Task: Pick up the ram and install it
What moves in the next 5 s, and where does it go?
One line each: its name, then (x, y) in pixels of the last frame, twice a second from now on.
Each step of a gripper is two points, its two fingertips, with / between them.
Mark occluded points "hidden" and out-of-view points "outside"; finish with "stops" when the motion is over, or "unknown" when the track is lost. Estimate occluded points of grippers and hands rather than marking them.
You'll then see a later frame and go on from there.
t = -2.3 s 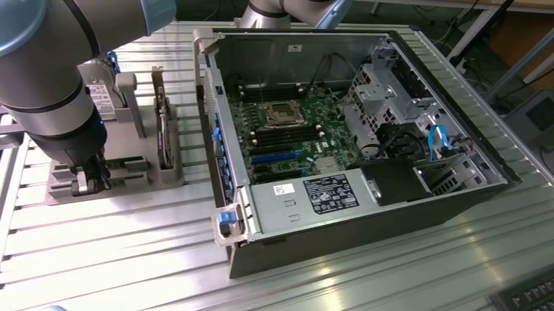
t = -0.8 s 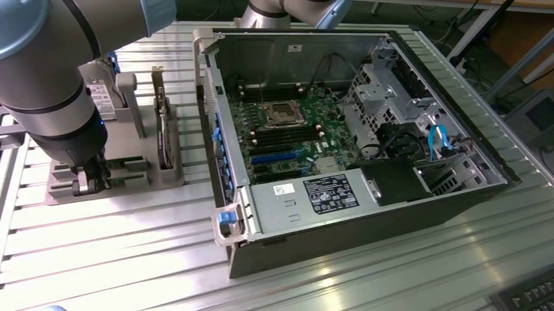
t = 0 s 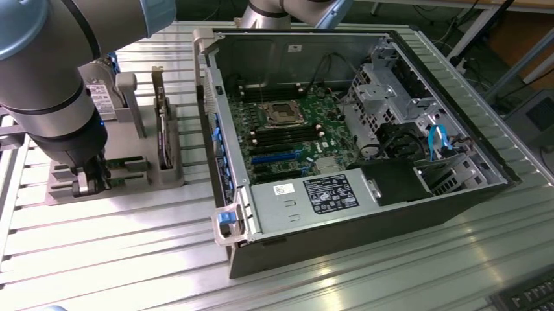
green RAM stick: (98, 181) (98, 181) (97, 181) (97, 181) (97, 181) (96, 179) (95, 177) (93, 174) (91, 172) (90, 170) (88, 168)
black robot gripper: (96, 187)/(98, 177) (96, 186)/(98, 177) (96, 186)/(97, 178) (96, 185)/(97, 178) (96, 184)/(97, 179) (95, 181)/(96, 177) (93, 179)/(94, 174) (91, 176)/(92, 171) (90, 173)/(91, 169) (88, 171)/(89, 167) (86, 169)/(87, 165)

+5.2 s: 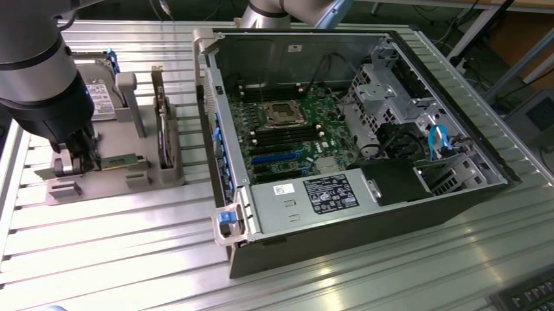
green RAM stick: (87, 167) (86, 166) (85, 164) (82, 161) (79, 156) (76, 152) (74, 150) stops
black robot gripper: (86, 168)/(87, 164) (84, 166)/(85, 163) (83, 164)/(84, 161) (80, 161)/(81, 157) (77, 156)/(78, 153) (75, 152)/(75, 149) (73, 150)/(74, 146) stops

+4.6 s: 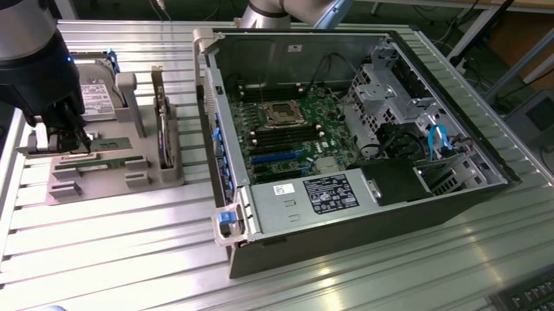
green RAM stick: (74, 149) (72, 147) (69, 142) (63, 136) (58, 129) (52, 122) (48, 117) (45, 112) (42, 107) (41, 103) (46, 101)
black robot gripper: (71, 149)/(72, 146) (69, 147)/(70, 143) (66, 142)/(67, 139) (61, 135)/(62, 132) (56, 128)/(57, 125) (50, 121)/(51, 118) (47, 117)/(47, 113) (43, 111)/(44, 108) (40, 106)/(41, 103) (39, 102)/(40, 98) (45, 100)/(46, 97)

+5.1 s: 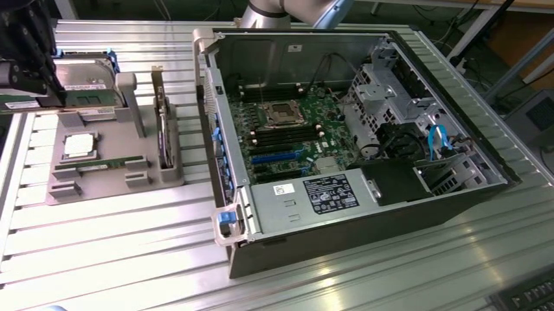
green RAM stick: (48, 101) (68, 99) (89, 97) (110, 96) (130, 94) (147, 93) (163, 92) (180, 91) (197, 89) (214, 88) (231, 86)
black robot gripper: (46, 100)/(47, 97) (68, 98)/(68, 95) (89, 96)/(89, 93) (111, 95)/(111, 91) (132, 94)/(132, 90) (149, 92)/(149, 89) (165, 91)/(165, 88) (183, 90)/(183, 86) (200, 88)/(200, 85) (218, 87)/(218, 83) (235, 85)/(235, 82)

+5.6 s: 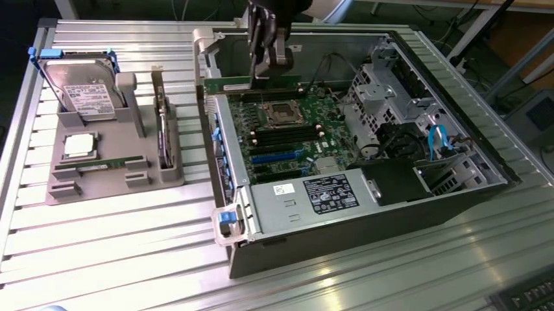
green RAM stick: (252, 85) (267, 84) (280, 83) (293, 82) (300, 82) (306, 81) (312, 81) (319, 80) (323, 80) stops
black robot gripper: (256, 84)/(256, 80) (272, 83)/(272, 80) (286, 82)/(286, 79) (299, 81)/(299, 78) (306, 81)/(306, 77) (312, 80)/(312, 77) (318, 80)/(318, 77) (325, 80)/(325, 76) (329, 79)/(329, 76) stops

